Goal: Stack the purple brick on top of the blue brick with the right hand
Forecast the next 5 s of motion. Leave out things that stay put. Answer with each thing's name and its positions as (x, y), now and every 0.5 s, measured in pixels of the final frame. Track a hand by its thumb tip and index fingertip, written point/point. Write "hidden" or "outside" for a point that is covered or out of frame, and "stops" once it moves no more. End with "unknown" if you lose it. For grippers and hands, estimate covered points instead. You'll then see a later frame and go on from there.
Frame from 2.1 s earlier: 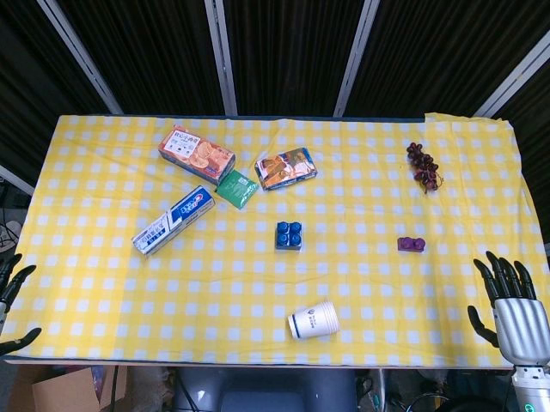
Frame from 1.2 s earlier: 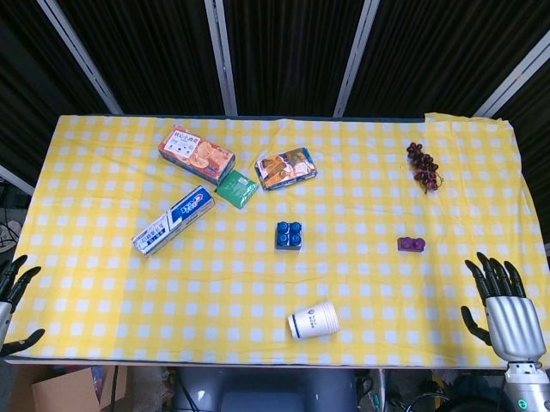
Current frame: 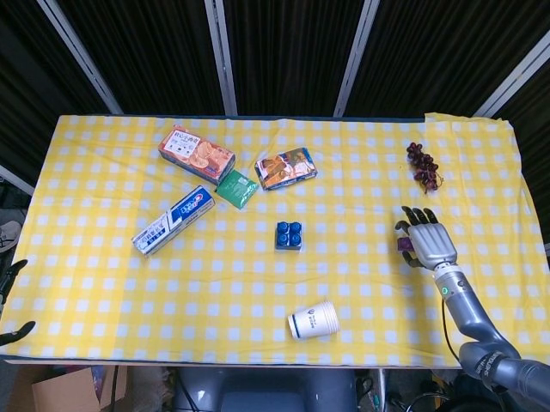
purple brick: (411, 245) (411, 245) (411, 245) (411, 245) (411, 245) (411, 245) (409, 243) (390, 244) (347, 247) (314, 244) (298, 239)
left robot hand: (33, 323)/(26, 262) (33, 323)/(25, 262) (35, 323)/(29, 262) (38, 324)/(33, 263) (39, 324)/(35, 264) (40, 325)/(36, 264) (41, 326)/(37, 265) (42, 327)/(39, 266) (43, 328)/(39, 266) (41, 327)/(37, 266) (38, 324)/(33, 263)
right robot hand: (405, 253)/(397, 227) (404, 254)/(397, 230) (409, 253)/(403, 233) (410, 253)/(405, 235) (411, 252)/(406, 236) (410, 251)/(406, 236) (409, 249)/(406, 235) (390, 251)/(385, 236) (349, 254)/(340, 239) (316, 251)/(307, 236) (300, 247)/(291, 231)

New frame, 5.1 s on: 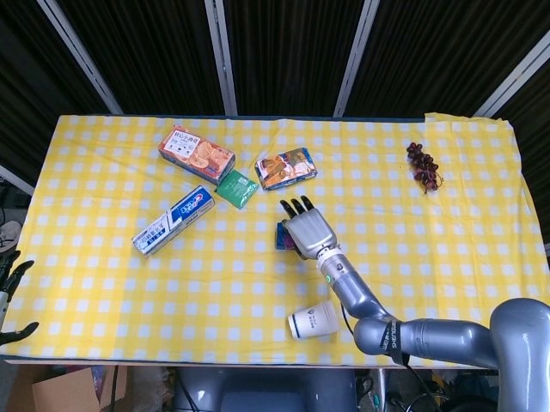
right robot hand: (297, 246)/(288, 230) (293, 245)/(284, 228) (291, 244)/(280, 227) (291, 245)/(281, 228) (292, 244)/(282, 228) (296, 243)/(286, 227) (297, 246)/(288, 230) (298, 246)/(289, 231) (303, 247)/(295, 231) (302, 255)/(291, 235) (301, 265)/(286, 236)

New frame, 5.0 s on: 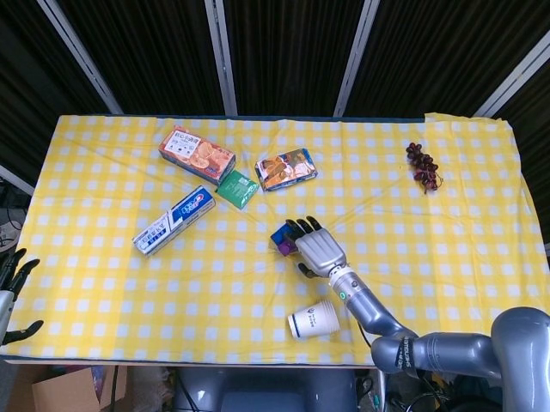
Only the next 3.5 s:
purple brick: (290, 245) (296, 235) stops
right robot hand: (301, 265)/(286, 236) (304, 255)/(287, 215) (307, 262)/(295, 231) (310, 258)/(297, 230) (310, 260)/(297, 231) (307, 259)/(297, 229) (335, 261)/(322, 228) (410, 284)/(405, 246)

